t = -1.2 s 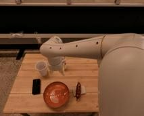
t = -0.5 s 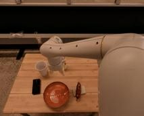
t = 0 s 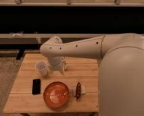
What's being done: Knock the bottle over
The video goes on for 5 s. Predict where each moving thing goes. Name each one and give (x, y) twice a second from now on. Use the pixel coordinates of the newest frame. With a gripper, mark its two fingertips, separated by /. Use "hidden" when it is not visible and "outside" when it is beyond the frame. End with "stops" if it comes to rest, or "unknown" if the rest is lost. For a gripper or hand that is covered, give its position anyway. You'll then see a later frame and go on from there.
small white bottle: (63, 62) (63, 62) (63, 62) (63, 62) (63, 62) (63, 62) (63, 62) (63, 62) (63, 62) (61, 63) (58, 64)
robot's right gripper: (51, 76)/(65, 75) (51, 76)/(65, 75) (51, 76)/(65, 75) (52, 75)/(66, 74) (59, 65)/(71, 64) (58, 61)/(70, 59) (57, 59)/(68, 56) (57, 58)/(68, 55) (56, 57)/(66, 55) (51, 60)/(62, 57) (48, 62)/(59, 59)

